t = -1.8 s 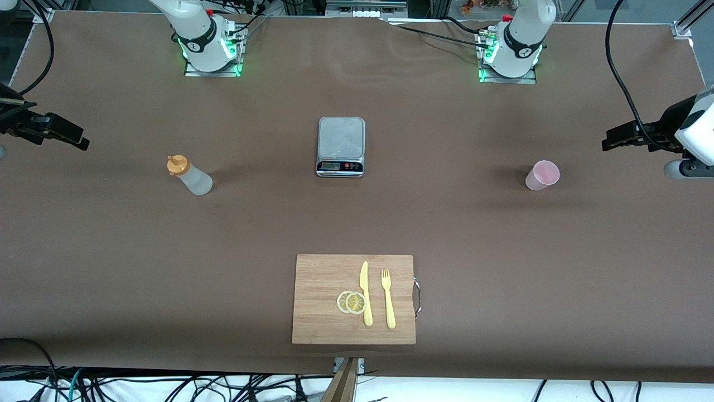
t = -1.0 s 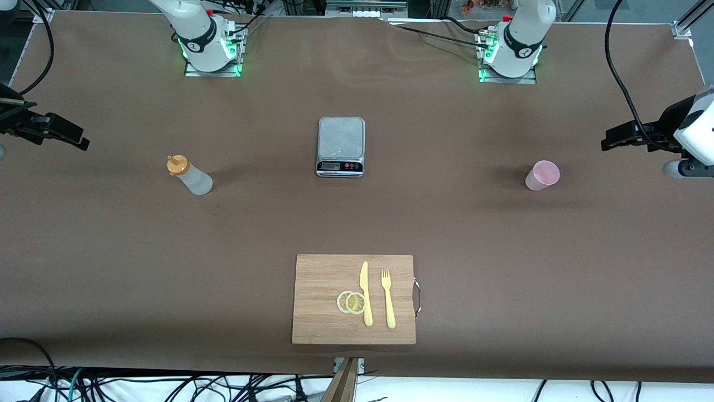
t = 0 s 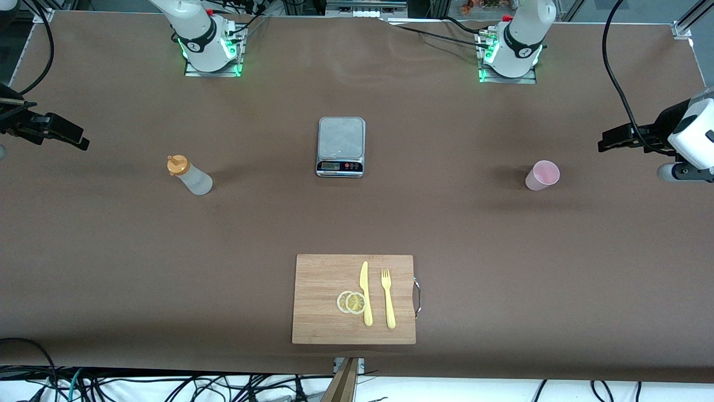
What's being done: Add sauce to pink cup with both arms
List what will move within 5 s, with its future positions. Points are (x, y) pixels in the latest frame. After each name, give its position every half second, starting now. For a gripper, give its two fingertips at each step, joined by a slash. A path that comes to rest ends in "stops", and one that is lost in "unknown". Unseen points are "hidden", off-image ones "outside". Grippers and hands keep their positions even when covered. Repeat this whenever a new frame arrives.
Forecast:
pink cup: (542, 175) (542, 175) (542, 175) (542, 175) (542, 175) (542, 175) (542, 175) (542, 175) (520, 176) (488, 176) (424, 157)
robot's left gripper: (601, 147)/(643, 147) (600, 147)/(641, 147) (599, 147)/(641, 147) (594, 157)/(632, 161) (568, 178)/(600, 183) (552, 175)/(581, 180) (544, 172)/(571, 177) (546, 172)/(563, 175) (552, 175)/(553, 176) (515, 185)/(516, 185) (434, 159)/(435, 159)

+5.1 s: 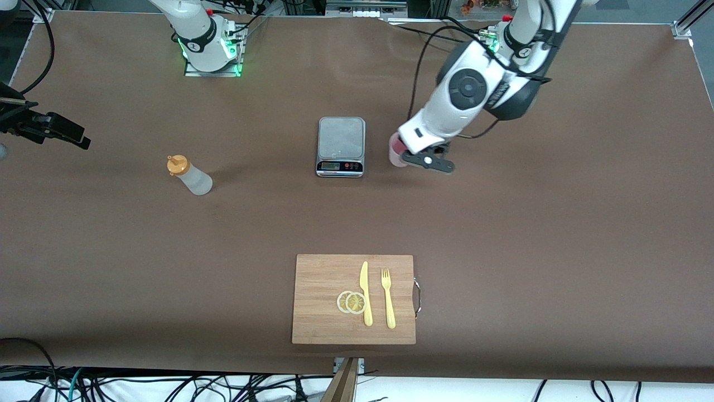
pink cup: (402, 148) hidden hidden (340, 132) stops
robot's left gripper: (414, 150)/(415, 151) (366, 134)/(368, 135) (350, 130)/(351, 130) (348, 131)/(353, 132) (338, 127)/(364, 131) (403, 142)/(439, 144) (532, 157)/(571, 157) (598, 142)/(641, 143) (593, 140)/(636, 141) stops
robot's right gripper: (40, 140)/(82, 145) (40, 140)/(82, 145) (42, 141)/(84, 146) (62, 155)/(102, 155) (88, 181)/(116, 157) (107, 185)/(115, 153) (146, 192)/(146, 160) (173, 189)/(171, 159) (189, 186)/(185, 158) (205, 187)/(199, 160) (208, 180)/(205, 168)

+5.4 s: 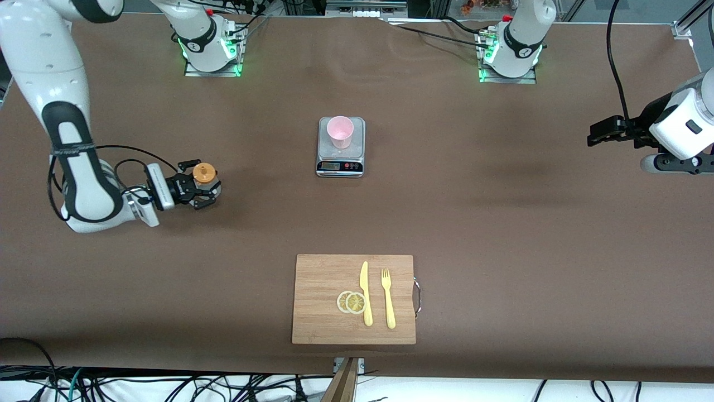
sauce bottle with orange cap: (206, 180) (234, 167) (267, 151) (276, 144) (284, 137) (292, 131) (297, 132) (290, 136) (283, 140) (251, 154) (214, 170)
robot's right gripper: (222, 181)/(218, 171) (241, 171)/(237, 162) (264, 157)/(261, 148) (278, 144)/(277, 135) (281, 137)/(280, 127) (283, 136)/(282, 127) (287, 138)/(286, 129) (287, 141)/(286, 132) (282, 144)/(281, 135) (260, 162)/(257, 152) (224, 174)/(220, 165)

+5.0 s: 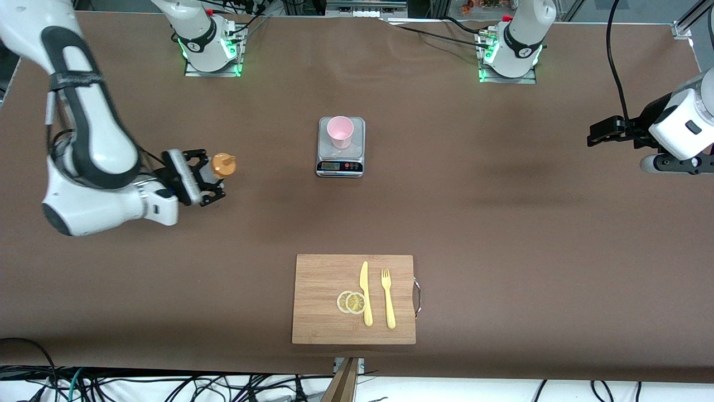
sauce bottle with orange cap: (214, 170) (190, 176) (189, 172) (188, 169) stops
robot's right gripper: (226, 174)/(221, 165) (206, 175)/(203, 167) (203, 169)/(200, 161) (202, 171)/(197, 157) (184, 176)/(173, 150) (150, 173)/(137, 143) (120, 178)/(118, 143) (119, 173)/(139, 142) (108, 162)/(147, 152) (55, 134)/(99, 140) (29, 126)/(71, 133)

